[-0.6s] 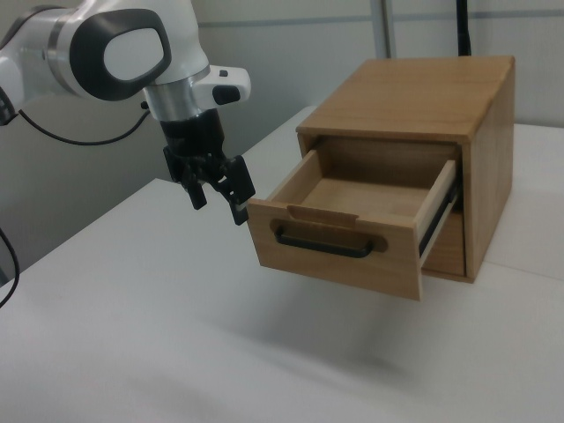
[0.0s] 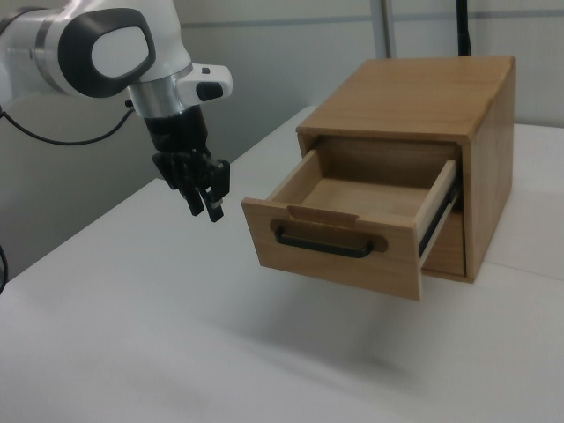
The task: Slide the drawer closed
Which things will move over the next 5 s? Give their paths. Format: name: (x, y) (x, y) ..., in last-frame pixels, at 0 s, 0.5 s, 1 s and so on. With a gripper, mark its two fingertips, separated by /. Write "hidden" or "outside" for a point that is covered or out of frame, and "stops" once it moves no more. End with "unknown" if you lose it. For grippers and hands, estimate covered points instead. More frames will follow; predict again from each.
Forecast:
wooden drawer with black handle: (354, 217) (354, 217) (354, 217) (359, 209) (370, 192) (381, 174) stops
gripper: (220, 218)/(201, 212) (216, 225)/(215, 225) (244, 262)/(244, 262) (278, 230)/(278, 230) (309, 195)/(309, 195) (333, 163)/(333, 163) (335, 160)/(335, 160) (308, 169)/(308, 169) (228, 202)/(226, 201) (207, 212)/(203, 211) (232, 213)/(210, 207)

